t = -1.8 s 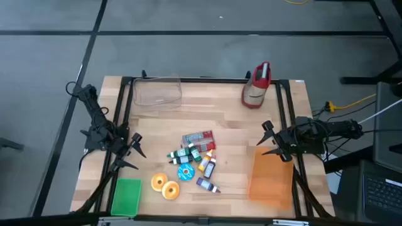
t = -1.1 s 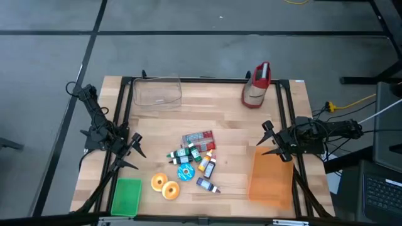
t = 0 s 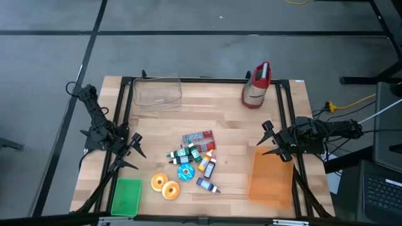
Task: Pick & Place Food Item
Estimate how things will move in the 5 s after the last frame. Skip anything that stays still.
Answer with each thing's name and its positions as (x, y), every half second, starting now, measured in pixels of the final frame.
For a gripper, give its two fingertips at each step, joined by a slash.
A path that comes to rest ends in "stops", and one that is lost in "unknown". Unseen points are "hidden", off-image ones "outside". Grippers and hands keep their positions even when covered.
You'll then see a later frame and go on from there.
robot's left gripper: (146, 159)/(138, 169) (146, 159)/(138, 169) (146, 159)/(138, 169) (146, 159)/(138, 169) (145, 158)/(138, 168) (144, 153)/(137, 163) (144, 149)/(137, 159) (147, 142)/(141, 151) (149, 121)/(149, 129) (150, 123)/(150, 132) (151, 126)/(151, 136)
robot's right gripper: (262, 155)/(257, 146) (262, 155)/(257, 146) (262, 155)/(257, 146) (260, 153)/(256, 143) (265, 154)/(261, 144) (262, 147)/(258, 137) (260, 145)/(257, 135) (258, 139)/(256, 129) (257, 122)/(257, 114) (258, 123)/(258, 115) (263, 120)/(264, 110)

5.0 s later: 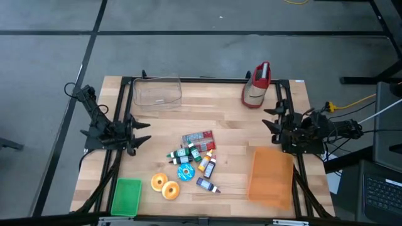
orange toy donut: (160, 182) (160, 182) (160, 182) (160, 182) (160, 182) (160, 182) (158, 180) (153, 171) (146, 171) (138, 178) (131, 186)
robot's left gripper: (151, 126)/(151, 136) (157, 138)/(155, 148) (169, 150)/(166, 160) (171, 167)/(168, 177) (164, 172)/(161, 182) (163, 170)/(161, 180) (161, 176)/(160, 177) (155, 166)/(154, 167) (150, 163)/(150, 163) (138, 173)/(138, 173) (131, 182)/(131, 182)

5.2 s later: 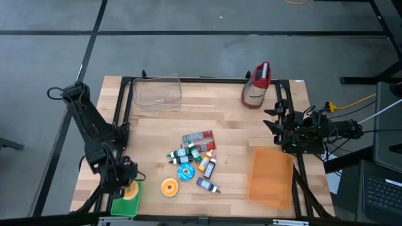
robot's left gripper: (129, 185)/(129, 186) (130, 187)/(130, 187) (131, 188)/(131, 188) (133, 187)/(133, 187) (131, 181)/(131, 187) (139, 176)/(139, 184) (168, 170)/(166, 179) (175, 175)/(172, 185) (174, 177)/(171, 186) (171, 182)/(170, 185) (166, 183)/(166, 184)

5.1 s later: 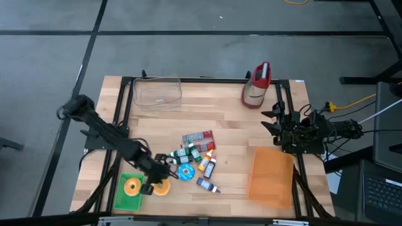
orange toy donut: (161, 186) (139, 181) (133, 184) (131, 188) (132, 190) (133, 191) (132, 186) stops
robot's left gripper: (163, 182)/(162, 182) (138, 176)/(138, 176) (133, 182)/(133, 182) (132, 185)/(132, 186) (133, 183)/(132, 189) (134, 179)/(133, 188) (141, 174)/(140, 184) (167, 164)/(165, 174) (185, 169)/(181, 177) stops

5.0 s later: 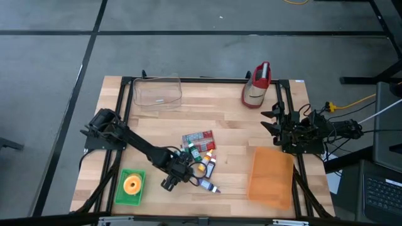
blue toy donut: (186, 172) hidden hidden (156, 174) (137, 181) (129, 188) stops
robot's left gripper: (185, 171)/(181, 179) (183, 173)/(181, 177) (179, 178)/(178, 179) (151, 177)/(151, 178) (135, 185)/(135, 185) (131, 187)/(131, 188) (132, 191)/(132, 192) (132, 188)/(133, 198) (133, 187)/(135, 198) (141, 182)/(141, 193) (164, 165)/(164, 176)

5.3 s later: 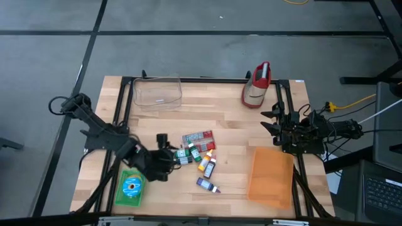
red and grey packet: (199, 142) (199, 142) (199, 142) (199, 142) (199, 142) (196, 143) (194, 143) (191, 144) (198, 136) (207, 126) (215, 118)
green paint bottle: (179, 153) (179, 153) (179, 153) (179, 153) (179, 153) (178, 156) (176, 158) (174, 161) (174, 163) stops
black paint bottle: (181, 161) (181, 161) (181, 161) (181, 161) (181, 161) (181, 163) (182, 165) (182, 168) (182, 169) stops
robot's left gripper: (180, 149)/(180, 161) (192, 144)/(193, 155) (195, 135)/(197, 146) (195, 128)/(198, 138) (176, 120)/(179, 128) (168, 120)/(170, 128) (169, 123)/(170, 131) stops
robot's right gripper: (261, 122)/(261, 113) (258, 120)/(258, 112) (248, 115)/(250, 109) (219, 120)/(223, 113) (213, 119)/(218, 114) (216, 134)/(221, 130) (206, 140)/(211, 136) (200, 139)/(202, 137) (198, 132)/(198, 132) (202, 114)/(202, 114) (226, 121)/(226, 121)

